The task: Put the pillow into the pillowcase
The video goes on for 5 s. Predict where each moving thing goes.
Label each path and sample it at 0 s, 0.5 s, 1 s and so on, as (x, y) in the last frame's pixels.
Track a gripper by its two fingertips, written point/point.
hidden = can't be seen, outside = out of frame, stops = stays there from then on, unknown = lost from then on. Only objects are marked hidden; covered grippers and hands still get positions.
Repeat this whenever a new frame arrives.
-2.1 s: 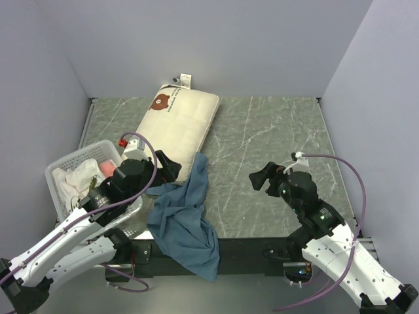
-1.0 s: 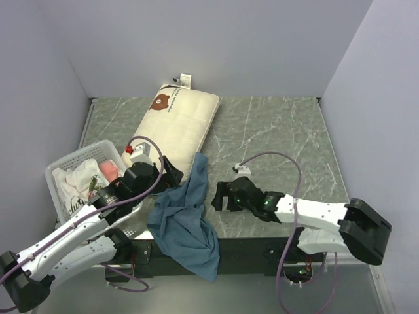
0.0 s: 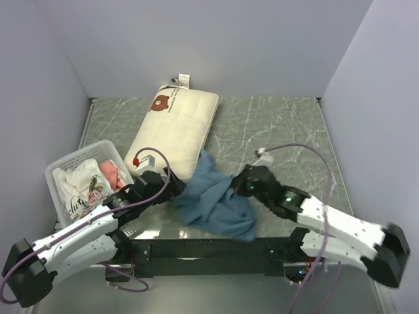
cream pillow with bear print: (173, 134) (193, 134) (194, 135) (187, 135) (175, 134) (173, 136) stops
blue pillowcase: (215, 201) (251, 173) (252, 175) (244, 177) (230, 181) (229, 181) (229, 181) (229, 182) (229, 182) (229, 182) (232, 178)
robot's left gripper: (167, 193)/(185, 185) (186, 184)/(204, 180) (202, 153)/(224, 152) (197, 155)/(197, 155) (157, 154)/(157, 154) (158, 161)/(162, 159) (174, 147)/(194, 141) (213, 156)/(233, 156) (217, 157)/(233, 157) (226, 153)/(226, 153) (227, 143)/(227, 143)
robot's right gripper: (230, 182)/(230, 182) (257, 150)/(274, 156) (254, 169)/(273, 174) (246, 173)/(264, 178) (259, 143)/(259, 143) (268, 121)/(268, 121) (265, 119)/(265, 119) (272, 109)/(274, 109) (251, 175)/(262, 178) (246, 191)/(260, 200) (252, 177)/(252, 177)

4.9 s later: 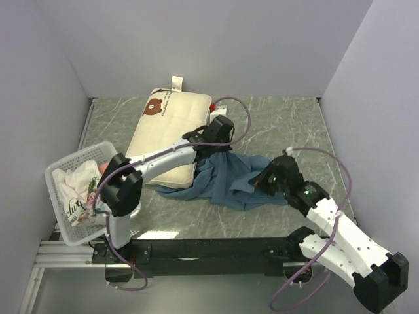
cream pillow with bear print: (170, 137) (172, 138) (172, 138) (172, 138) (172, 138) (172, 138) (173, 138) (179, 142) (186, 147) (188, 147) (192, 143)
blue pillowcase: (228, 181) (252, 156) (248, 138) (242, 156) (233, 165) (230, 165) (234, 164) (249, 167) (259, 171) stops
robot's left gripper: (228, 144)/(228, 144) (214, 108)/(214, 108) (160, 85)/(160, 85) (180, 88)/(180, 88) (196, 115)/(211, 110) (163, 128)/(179, 115) (182, 151)/(191, 146) (217, 153)/(217, 153) (227, 162)/(241, 160) (168, 151)/(186, 139) (169, 148)/(175, 143)
robot's right gripper: (250, 181)/(250, 181) (313, 128)/(313, 128) (351, 103)/(351, 103) (338, 99)/(338, 99) (290, 110)/(306, 123) (223, 144)/(243, 149) (226, 164)/(242, 168) (252, 164)/(266, 172) (259, 161)/(275, 172) (227, 163)/(245, 167) (235, 173)/(239, 174)

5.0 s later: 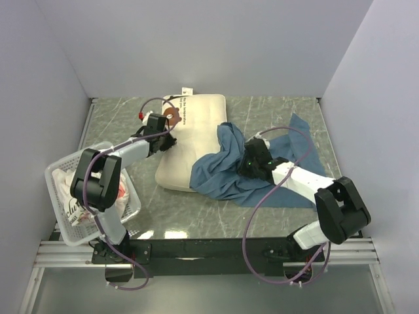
cream pillow with bear print: (192, 143) (170, 132) (160, 144) (157, 125) (175, 122) (171, 121) (173, 125) (177, 130) (181, 135) (180, 140) (183, 150)
blue pillowcase: (260, 169) (270, 168) stops
robot's left gripper: (174, 143)/(175, 142) (149, 111)/(149, 111) (140, 132)/(140, 132) (138, 113)/(138, 113) (156, 110)/(156, 110) (155, 117)/(155, 117) (147, 133)/(156, 114) (180, 136)/(202, 139) (192, 162)/(206, 171) (186, 161)/(186, 161) (204, 172)/(204, 172)
robot's right gripper: (238, 172)/(241, 172) (254, 166)/(255, 166) (234, 170)/(247, 171) (233, 150)/(243, 150) (237, 158)/(237, 158) (234, 157)/(234, 157) (230, 155)/(230, 155) (238, 155)/(238, 155) (240, 155)/(240, 155) (239, 157)/(239, 157) (236, 158)/(236, 158)

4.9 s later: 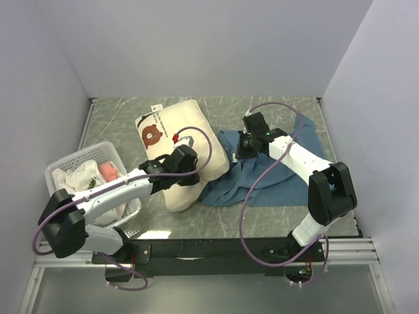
cream pillow with bear print: (182, 152) (186, 144) (185, 146) (183, 147) (185, 146) (189, 146) (191, 147) (196, 145) (198, 143) stops
blue pillowcase: (268, 168) (268, 168) (268, 169) (269, 169) (271, 169) (274, 169) (275, 169) (278, 167) (280, 166) stops
robot's left gripper: (198, 178)/(198, 178) (210, 162)/(210, 162) (208, 171)/(208, 171) (204, 169)/(204, 169) (201, 170)/(201, 170) (218, 168)/(218, 168) (222, 171)/(222, 171) (226, 162)/(226, 162) (233, 153)/(236, 151) (204, 145)/(218, 137) (181, 155)/(196, 146)
robot's right gripper: (237, 157)/(237, 157) (237, 158)/(237, 158) (234, 155)/(239, 156) (234, 170)/(235, 170) (242, 156)/(242, 156) (237, 159)/(237, 159) (229, 162)/(229, 162) (217, 183)/(217, 183) (215, 180)/(215, 180) (215, 169)/(222, 168) (214, 192)/(225, 189)

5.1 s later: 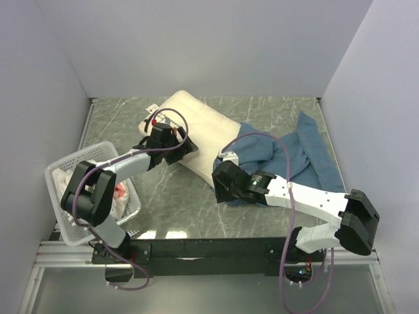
cream pillow with bear print: (199, 142) (202, 141) (203, 152) (203, 159) (203, 161) (203, 161) (202, 159) (208, 154) stops
blue pillowcase: (282, 166) (286, 164) (292, 167) stops
robot's left gripper: (182, 157)/(197, 148) (191, 152)/(191, 152) (195, 162)/(195, 162) (202, 178)/(202, 178) (200, 177)/(200, 177) (200, 178)/(200, 178) (199, 174)/(199, 174) (207, 173)/(207, 173) (190, 175)/(208, 167) (141, 125)/(160, 115) (160, 140)/(175, 134)
robot's right gripper: (217, 195)/(228, 193) (224, 195)/(227, 194) (207, 194)/(207, 194) (212, 191)/(214, 190) (242, 197)/(251, 197) (247, 207)/(256, 208) (238, 207)/(238, 207) (222, 191)/(222, 191) (219, 184)/(233, 184) (236, 132)/(253, 134) (249, 139)/(253, 139)

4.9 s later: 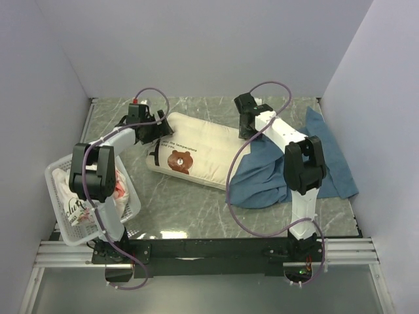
cream pillow with bear print: (208, 154) (212, 163) (213, 171) (212, 185) (212, 192) (213, 193) (210, 186) (196, 160) (195, 160) (194, 159) (191, 159)
blue pillowcase: (294, 166) (297, 166) (296, 167) (298, 181) (297, 186) (295, 186) (287, 176) (255, 139) stops
robot's left gripper: (157, 139)/(173, 133) (176, 147)/(176, 147) (179, 162)/(179, 162) (178, 169)/(178, 169) (170, 173)/(170, 173) (168, 176)/(168, 176) (167, 173)/(167, 173) (156, 159)/(156, 159) (154, 159)/(154, 159) (153, 159)/(153, 159) (150, 155)/(150, 155)
robot's right gripper: (246, 138)/(256, 139) (244, 140)/(244, 140) (224, 120)/(227, 119) (223, 143)/(237, 141) (245, 155)/(262, 155) (249, 170)/(250, 170) (199, 144)/(199, 144) (203, 149)/(219, 144) (238, 179)/(253, 179) (235, 177)/(246, 179) (222, 173)/(222, 173)

